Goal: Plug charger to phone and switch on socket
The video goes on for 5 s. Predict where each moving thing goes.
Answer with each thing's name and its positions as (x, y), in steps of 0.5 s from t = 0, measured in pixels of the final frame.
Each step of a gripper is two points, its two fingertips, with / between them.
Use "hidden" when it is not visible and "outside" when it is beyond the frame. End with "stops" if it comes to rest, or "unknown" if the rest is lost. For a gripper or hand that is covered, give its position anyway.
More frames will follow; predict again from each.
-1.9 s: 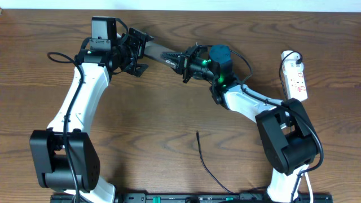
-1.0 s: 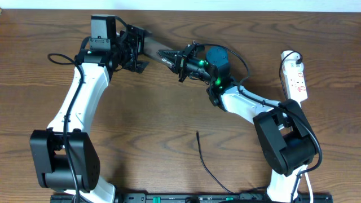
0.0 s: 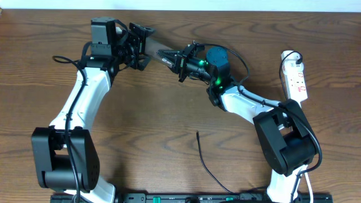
Galaxy smartphone: (156, 51) (156, 52) (156, 52) (156, 52) (156, 52) (156, 52) (150, 53) (144, 53) (137, 53) (122, 64) (122, 68)
robot's left gripper: (149, 54)/(152, 30) (151, 52)/(151, 30) (150, 52)/(150, 32) (150, 49)/(150, 35) (150, 46)/(150, 39) (150, 43)/(150, 42) (150, 43)/(150, 42) (148, 44)/(148, 43) (125, 44)/(125, 43) (120, 47)/(120, 47) (122, 50)/(122, 50)
robot's right gripper: (159, 53)/(159, 54) (159, 53)/(159, 53) (159, 54)/(159, 54) (158, 55)/(158, 56) (158, 55)/(158, 56) (158, 55)/(158, 55) (158, 55)/(158, 56) (156, 45)/(154, 70) (158, 46)/(156, 71) (155, 54)/(159, 66) (155, 55)/(160, 60)

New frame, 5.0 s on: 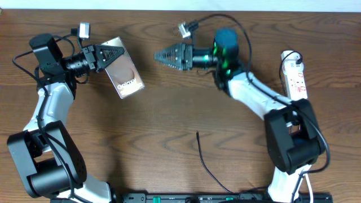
robot's right gripper: (155, 55)/(160, 60) (177, 63)/(202, 68) (187, 113)/(215, 110) (189, 140)/(216, 139) (180, 140)/(207, 139) (183, 139)/(209, 140) (187, 141)/(213, 142) (189, 143)/(215, 143) (191, 143)/(217, 142) (188, 143)/(213, 143) (191, 141)/(208, 141)

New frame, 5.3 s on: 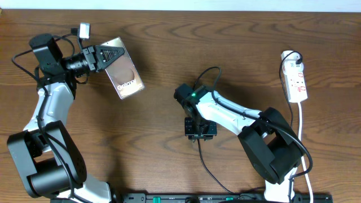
Galaxy smartphone: (122, 68) (122, 68) (122, 68) (122, 68) (122, 68) (122, 68) (122, 68) (126, 69) (130, 70) stops
black charger cable: (248, 191) (248, 191) (248, 191) (248, 188) (248, 183) (246, 177) (243, 164) (241, 157) (240, 153) stops
robot's left gripper: (122, 50)/(122, 50) (122, 50)/(122, 50) (122, 50)/(122, 50) (122, 50)/(122, 50) (122, 50)/(122, 50) (122, 50)/(122, 50) (123, 51)/(123, 51) (130, 52)/(130, 52) (132, 52)/(132, 52) stops
robot's right gripper: (195, 140)/(204, 140) (198, 139)/(202, 139) (200, 139)/(200, 139) (186, 140)/(186, 140) (170, 143)/(170, 143) (163, 136)/(163, 136) (151, 125)/(151, 125) (146, 117)/(146, 117) (144, 108)/(144, 108) stops

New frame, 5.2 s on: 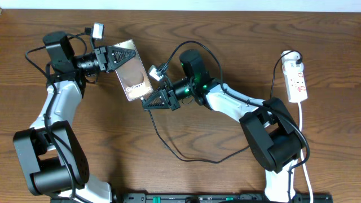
robot's right gripper: (144, 106)/(144, 106) (145, 106)/(145, 106) (145, 106)/(145, 106) (145, 105)/(145, 105) (145, 105)/(145, 105) (145, 103)/(145, 103) (143, 101)/(143, 101) (142, 98)/(142, 98) (141, 97)/(141, 97) (141, 96)/(141, 96) (140, 89)/(142, 86)

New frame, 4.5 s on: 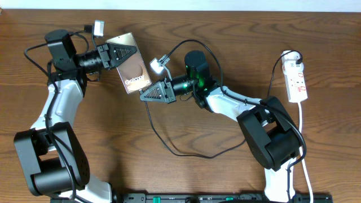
Galaxy smartphone: (129, 63) (130, 65) (133, 70) (122, 73) (114, 89) (109, 99) (104, 108) (105, 113) (109, 115) (110, 114) (112, 113)
black charger cable: (239, 145) (239, 144) (239, 146) (236, 144) (235, 145) (234, 147) (234, 149) (234, 151) (235, 153) stops
robot's left gripper: (136, 50)/(136, 50) (139, 53)/(139, 53) (143, 57)/(143, 57) (124, 57)/(124, 57) (112, 84)/(112, 83) (96, 97)/(97, 96) (96, 101)/(97, 100) (102, 107)/(103, 106) (104, 109)/(105, 107) (103, 111)/(107, 105) (103, 111)/(107, 104)
robot's right gripper: (141, 96)/(141, 96) (140, 89)/(142, 86) (139, 86)/(144, 78) (139, 86)/(144, 79) (139, 86)/(144, 80) (140, 87)/(144, 80) stops

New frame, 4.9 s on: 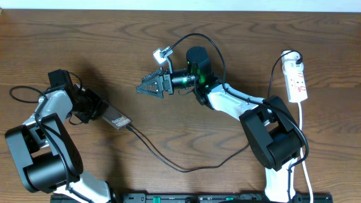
robot's left gripper: (103, 111)/(107, 105) (103, 112)/(108, 104) (103, 112)/(108, 104) (104, 113)/(108, 104) (98, 115)/(111, 97) (89, 102)/(104, 84) (90, 99)/(106, 83) (91, 100)/(106, 84) stops
robot's right gripper: (138, 89)/(143, 82) (138, 89)/(143, 82) (138, 89)/(143, 82) (138, 89)/(143, 82) (140, 94)/(147, 89) (161, 98)/(177, 101) (216, 72)/(243, 76) (323, 64)/(354, 81) (313, 72)/(327, 82) (312, 66)/(326, 75) (301, 59)/(318, 66)

